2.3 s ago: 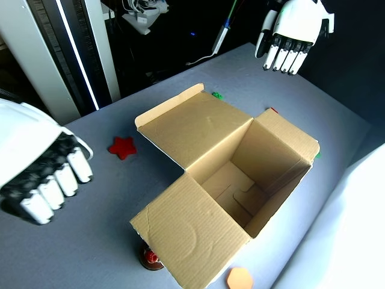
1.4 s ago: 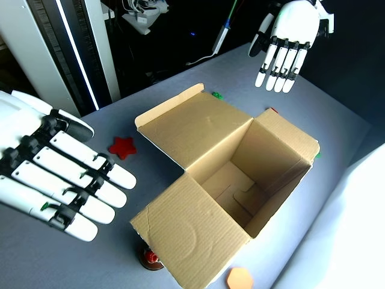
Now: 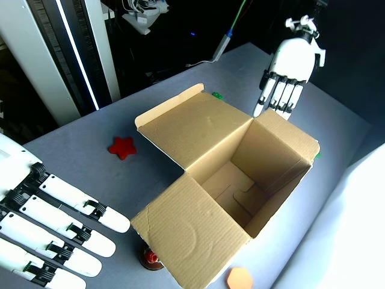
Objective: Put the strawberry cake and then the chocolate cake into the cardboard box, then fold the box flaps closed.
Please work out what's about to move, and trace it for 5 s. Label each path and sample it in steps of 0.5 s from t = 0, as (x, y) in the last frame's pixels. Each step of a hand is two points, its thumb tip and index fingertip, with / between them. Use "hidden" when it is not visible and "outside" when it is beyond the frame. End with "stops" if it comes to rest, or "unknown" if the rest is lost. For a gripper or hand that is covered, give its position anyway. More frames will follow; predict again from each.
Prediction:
strawberry cake: hidden hidden hidden hidden hidden hidden hidden hidden (285, 108) (291, 103) (299, 96)
left robot hand: (51, 196)/(128, 227) (51, 196)/(129, 227) (52, 195)/(129, 226) (53, 194)/(130, 225) (54, 193)/(130, 224) (57, 188)/(133, 219) (60, 184)/(135, 215) stops
right robot hand: (261, 88)/(255, 116) (260, 98)/(255, 123) (261, 108)/(257, 132) (266, 114)/(261, 141) (269, 119)/(265, 143) (270, 121)/(266, 143) (271, 124)/(266, 142) (271, 119)/(267, 135) (275, 109)/(274, 125) (281, 103)/(278, 117) (289, 97)/(281, 110)

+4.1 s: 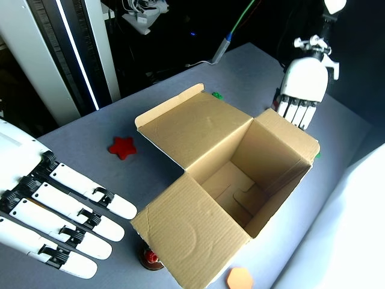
strawberry cake: (285, 108) (293, 101) (301, 95) (303, 93) (286, 113) (260, 140) (230, 178) (215, 196) stops
left robot hand: (60, 183)/(135, 214) (61, 182)/(136, 213) (61, 181)/(136, 212) (61, 181)/(136, 211) (61, 181)/(136, 211) (62, 182)/(136, 213) (66, 194)/(135, 232) (72, 226)/(119, 287) (116, 225)/(161, 284) (139, 229)/(177, 277) (144, 236)/(172, 272)
right robot hand: (276, 107)/(276, 123) (283, 101)/(279, 116) (290, 96)/(281, 109) (293, 94)/(279, 107) (277, 110)/(259, 127) (256, 130)/(237, 151) (239, 146)/(222, 177) (252, 123)/(241, 179) (265, 97)/(269, 144) (271, 81)/(281, 122) (268, 76)/(278, 113)

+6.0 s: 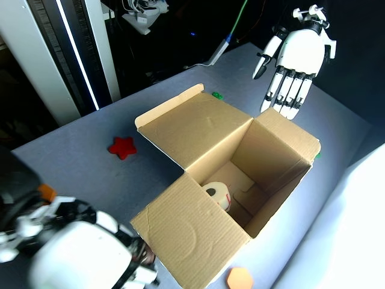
strawberry cake: (216, 197) (216, 197) (216, 197) (216, 197) hidden hidden (227, 179) stops
chocolate cake: (142, 253) (117, 286) hidden hidden hidden (232, 208) hidden (206, 191) stops
left robot hand: (140, 240)/(155, 278) (108, 282)/(123, 288) (168, 217)/(203, 234) (208, 172)/(229, 164) (228, 173)/(257, 171) (241, 158)/(285, 157) (197, 163)/(285, 218) (113, 223)/(105, 288) (97, 237)/(114, 285) (113, 205)/(144, 246) (140, 180)/(177, 224)
right robot hand: (254, 78)/(262, 113) (251, 83)/(258, 117) (246, 89)/(255, 118) (244, 91)/(254, 119) (244, 92)/(255, 119) (244, 94)/(256, 120) (257, 94)/(278, 116) (262, 89)/(285, 114) (255, 94)/(269, 134) (240, 105)/(246, 146) (234, 111)/(239, 153)

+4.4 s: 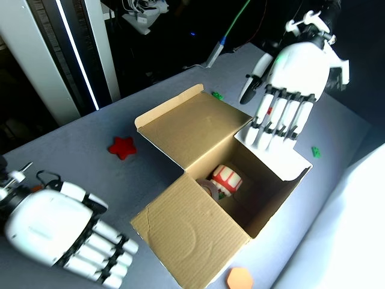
cardboard box with flaps: (220, 182) (219, 184) (224, 167) (225, 167) (226, 169) (225, 167) (224, 166) (223, 162) (230, 159) (244, 167) (244, 176)
left robot hand: (107, 209)/(137, 249) (137, 188)/(171, 232) (154, 151)/(200, 191) (168, 143)/(215, 191) (168, 148)/(219, 191) (139, 152)/(184, 209) (119, 153)/(159, 217) (108, 153)/(147, 221) stops
right robot hand: (242, 103)/(248, 144) (233, 111)/(237, 153) (240, 109)/(247, 151) (260, 95)/(276, 134) (263, 83)/(278, 119) (243, 83)/(250, 117) (215, 83)/(218, 111) (194, 76)/(198, 100) (198, 66)/(203, 94) (215, 76)/(216, 111) (230, 97)/(235, 138)

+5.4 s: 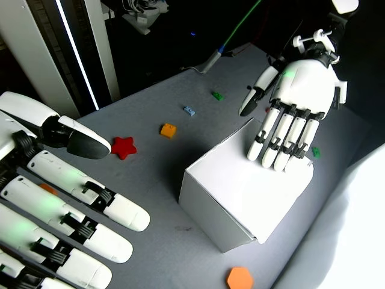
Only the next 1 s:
left robot hand: (110, 151)/(148, 223) (112, 148)/(145, 223) (114, 143)/(132, 225)
right robot hand: (242, 115)/(251, 160) (246, 86)/(255, 126) (245, 57)/(254, 92)

